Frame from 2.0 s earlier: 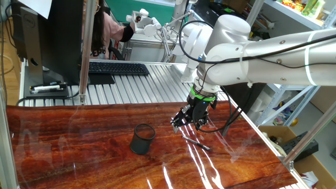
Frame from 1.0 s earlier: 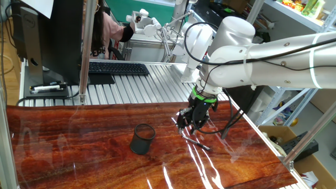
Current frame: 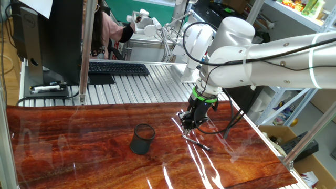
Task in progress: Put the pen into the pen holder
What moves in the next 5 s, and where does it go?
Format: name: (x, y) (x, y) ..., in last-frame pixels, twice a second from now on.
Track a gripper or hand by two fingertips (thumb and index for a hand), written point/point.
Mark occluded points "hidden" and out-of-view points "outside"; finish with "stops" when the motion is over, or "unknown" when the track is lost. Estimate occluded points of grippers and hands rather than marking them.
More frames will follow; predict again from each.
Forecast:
human hand: (134, 20)/(139, 18) (136, 20)/(142, 19) (138, 20)/(143, 18) (141, 18)/(146, 17) (144, 17)/(149, 16) (146, 16)/(152, 14) (147, 17)/(152, 15) (146, 19)/(151, 17) (144, 21)/(150, 19) stops
gripper: (184, 135)/(184, 135) (188, 134)/(188, 134) (192, 129)/(192, 129) (198, 125)/(198, 125) (203, 118)/(203, 118) (209, 112)/(209, 112) (208, 115)/(208, 115) (203, 118)/(203, 118) (200, 120)/(200, 120) stops

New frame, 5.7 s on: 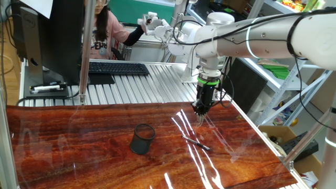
human hand: (144, 23)/(149, 20) (144, 23)/(149, 21) (144, 23)/(149, 21) (144, 23)/(149, 21) (144, 23)/(149, 21) (142, 23)/(148, 21) (137, 24)/(142, 22) (133, 25)/(138, 23) stops

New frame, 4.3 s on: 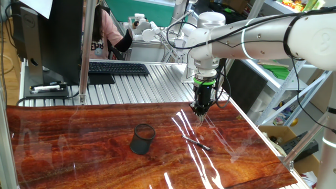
human hand: (131, 25)/(136, 23) (131, 25)/(136, 23) (131, 25)/(136, 23) (131, 25)/(136, 23) (130, 27)/(136, 25) (130, 29)/(135, 27) (129, 30)/(134, 28) (129, 33)/(134, 30) (127, 34)/(133, 32) (127, 36)/(132, 34) (126, 37)/(131, 36)
gripper: (199, 122)/(199, 122) (199, 122)/(199, 122) (199, 122)/(199, 122) (198, 122)/(200, 121) (196, 123)/(199, 122) (194, 125)/(197, 124) (192, 127)/(195, 126) (190, 130)/(193, 129) (188, 133)/(190, 132) (186, 136)/(190, 134) (184, 138)/(190, 135)

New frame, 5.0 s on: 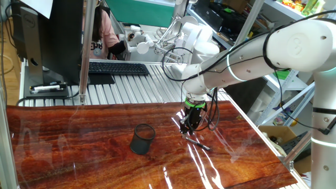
black and silver pen: (197, 143) (197, 143) (197, 143) (197, 143) (197, 144) (195, 148) (196, 146) (198, 142) (199, 138) (199, 132) (199, 125)
human hand: (126, 37)/(131, 36) (126, 38)/(131, 37) (126, 38)/(131, 37) (126, 38)/(131, 37) (126, 38)/(131, 37) (126, 38)/(131, 37) (126, 37)/(131, 36) (125, 34)/(131, 32) (125, 29)/(130, 27) (124, 25)/(129, 22) (124, 21)/(129, 19)
gripper: (184, 138)/(190, 135) (184, 140)/(187, 138) (183, 140)/(189, 138) (185, 140)/(188, 138) (184, 140)/(187, 138) (185, 139)/(186, 139) (186, 137)/(187, 137) (187, 135)/(188, 134) (189, 129)/(190, 128) (190, 123)/(191, 123) (189, 117)/(190, 116)

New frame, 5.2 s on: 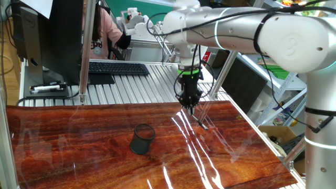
black and silver pen: (200, 122) (200, 113) (202, 106) (203, 108) (203, 108) (202, 109) (202, 109) (201, 109) (201, 109) (202, 109) (198, 107)
human hand: (123, 20)/(129, 17) (124, 15)/(130, 13) (126, 13)/(131, 10) (126, 13)/(131, 10) (131, 11)/(137, 9) (138, 10)/(143, 7) (143, 9)/(148, 6) stops
gripper: (189, 114)/(191, 113) (191, 104)/(192, 104) (192, 100)/(193, 99) (193, 101)/(194, 101) (192, 100)/(193, 100) (192, 101)/(194, 101) (192, 100)/(193, 100) stops

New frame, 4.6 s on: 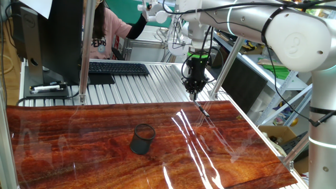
black and silver pen: (202, 109) (197, 107) (191, 107) (179, 111) (172, 113) (166, 114) (164, 118) (163, 119) (160, 117) (159, 115) (158, 114)
human hand: (144, 9)/(150, 6) (142, 6)/(147, 4) (137, 5)/(143, 3) (131, 5)/(137, 3) (129, 6)/(134, 4) (127, 6)/(132, 4) stops
gripper: (192, 100)/(193, 100) (189, 98)/(190, 98) (181, 98)/(182, 97) (171, 101)/(173, 101) (163, 104)/(164, 104) (158, 104)/(160, 104) (157, 106)/(158, 106) (156, 106)/(158, 106) (154, 104)/(156, 104) (153, 102)/(154, 102) (152, 101)/(154, 101)

